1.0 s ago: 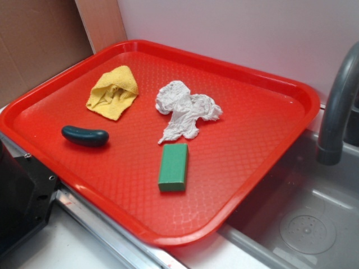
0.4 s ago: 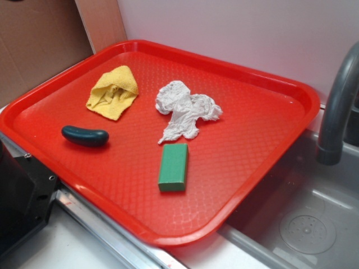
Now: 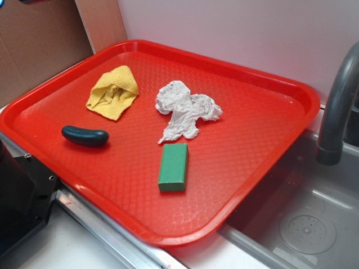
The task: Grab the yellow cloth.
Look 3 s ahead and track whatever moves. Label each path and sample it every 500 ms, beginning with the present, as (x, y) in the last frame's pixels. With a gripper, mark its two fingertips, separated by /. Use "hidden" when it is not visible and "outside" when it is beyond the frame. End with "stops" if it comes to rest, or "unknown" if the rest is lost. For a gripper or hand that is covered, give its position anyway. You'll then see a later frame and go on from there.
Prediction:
yellow cloth: (113, 93) (113, 93) (113, 93) (113, 93) (113, 94) (110, 87) (111, 67)
robot's right gripper: (4, 11)/(48, 3) (51, 35)/(94, 20) (88, 55)/(126, 41) (107, 77)/(143, 67) (118, 88)/(148, 83) (123, 87)/(140, 84) (128, 63)/(141, 61)

